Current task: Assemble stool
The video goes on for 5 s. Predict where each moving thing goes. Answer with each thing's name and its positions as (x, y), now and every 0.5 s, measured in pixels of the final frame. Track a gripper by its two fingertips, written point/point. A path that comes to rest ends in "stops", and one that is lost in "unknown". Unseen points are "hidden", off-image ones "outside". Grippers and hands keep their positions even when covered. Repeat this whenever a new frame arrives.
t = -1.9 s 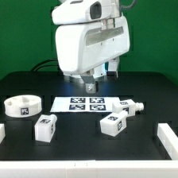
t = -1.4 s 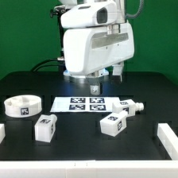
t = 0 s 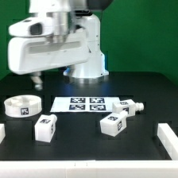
round white stool seat: (23, 106) (23, 106) (23, 106) (22, 107) (20, 108) (18, 108) (22, 107) (43, 103) (59, 104) (77, 114) (105, 128)
gripper: (43, 89)/(65, 84) (30, 93)/(53, 88) (23, 98)/(47, 94) (23, 98)/(47, 95) (17, 103)/(41, 100) (23, 102)/(34, 101) (26, 102)/(37, 101) (57, 94)/(69, 94) (64, 96)/(77, 95) (95, 110)/(108, 108) (111, 117)/(124, 115)

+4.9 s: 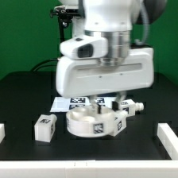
round white stool seat: (91, 121) (125, 135) (141, 144) (147, 150) (146, 151) stops
gripper: (99, 113)/(112, 110) (135, 125)/(148, 123) (151, 136)/(164, 133) (157, 143)/(169, 140) (157, 146)/(169, 142) (145, 137)/(171, 131) (138, 127)/(167, 123) (109, 116)/(142, 117) (100, 120)/(130, 127) (92, 118)/(117, 126) (99, 104)/(125, 112)

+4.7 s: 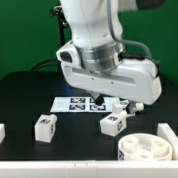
white stool leg: (114, 123) (114, 123) (114, 123) (115, 123) (118, 122) (118, 122) (118, 122) (117, 122) (115, 100) (124, 100) (142, 94)
gripper: (101, 105)/(128, 112) (94, 104)/(120, 112) (85, 111)/(108, 121) (92, 116)/(114, 127) (102, 115)/(125, 126) (106, 115)/(130, 126) (104, 116)/(126, 126) (109, 118)/(121, 124) (107, 95)/(121, 99) (111, 94)/(127, 97) (127, 85)/(147, 86)

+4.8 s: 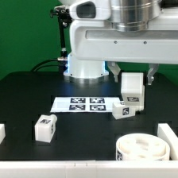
white stool leg: (133, 91) (155, 99) (160, 109) (161, 116) (141, 121) (139, 125) (143, 129) (143, 131) (142, 133) stops
gripper: (123, 81)/(142, 83) (144, 90)/(165, 90) (155, 95)/(176, 93) (149, 105)/(169, 104) (124, 109)/(143, 109) (136, 114)/(155, 113) (132, 117)/(151, 117) (133, 123)/(152, 122) (130, 124)/(150, 123) (127, 124)/(164, 122) (123, 126)/(160, 124)

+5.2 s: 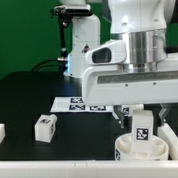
round white stool seat: (142, 151) (143, 150) (145, 148) (145, 147) (144, 146) (144, 146) (144, 146) (144, 146) (143, 147) (143, 147) (145, 149)
white stool leg: (142, 133) (143, 133) (148, 133) (154, 132) (159, 133) (159, 133) (159, 133) (159, 133) (156, 133) (153, 134) (155, 135)
gripper: (127, 126)/(156, 125) (134, 125)/(152, 127) (147, 123)/(159, 129) (157, 123)/(157, 131) (161, 122)/(159, 132) (154, 114)/(174, 126) (147, 117)/outside (145, 123)/outside (136, 131)/(162, 121) (141, 129)/(161, 125) (147, 128)/(166, 128)

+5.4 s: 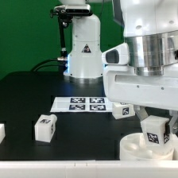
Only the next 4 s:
white stool leg: (157, 136) (158, 136) (160, 135) (160, 135) (160, 135) (160, 135) (160, 135) (161, 135) (162, 135)
gripper: (150, 128)/(167, 131) (163, 125)/(169, 132) (166, 124)/(168, 135) (154, 109)/outside (147, 115)/outside (144, 115)/outside (153, 133)/(175, 122) (152, 133)/(166, 127) (153, 129)/(172, 128)

